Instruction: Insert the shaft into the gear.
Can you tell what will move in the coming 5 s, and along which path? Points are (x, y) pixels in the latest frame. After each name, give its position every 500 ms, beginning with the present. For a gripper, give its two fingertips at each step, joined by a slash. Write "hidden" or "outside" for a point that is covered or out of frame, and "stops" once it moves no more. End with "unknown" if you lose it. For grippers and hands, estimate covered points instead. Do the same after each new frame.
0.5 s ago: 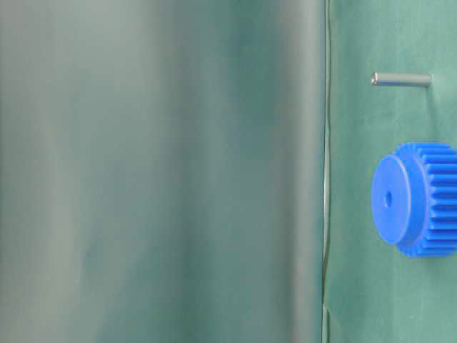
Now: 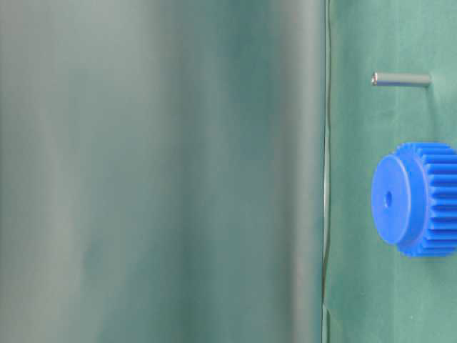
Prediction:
silver metal shaft: (401, 79) (401, 79) (401, 79) (401, 79) (401, 79) (373, 99) (325, 134) (277, 168) (285, 197) (360, 193) hidden
black robot gripper: outside outside (361, 81)/(335, 82) (371, 82)/(351, 84) (384, 84)/(372, 86) (361, 105)/(353, 107) (313, 138)/(305, 141) (264, 172)/(257, 174) (272, 203)/(266, 204) (348, 203)/(340, 204) (380, 204)/(372, 205)

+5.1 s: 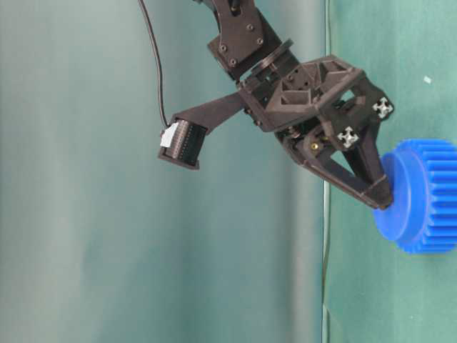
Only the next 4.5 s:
black robot gripper: (387, 204)/(378, 206) (390, 206)/(369, 201) (388, 205)/(357, 196) (346, 193)/(318, 186) (239, 177)/(224, 173) outside outside outside outside outside

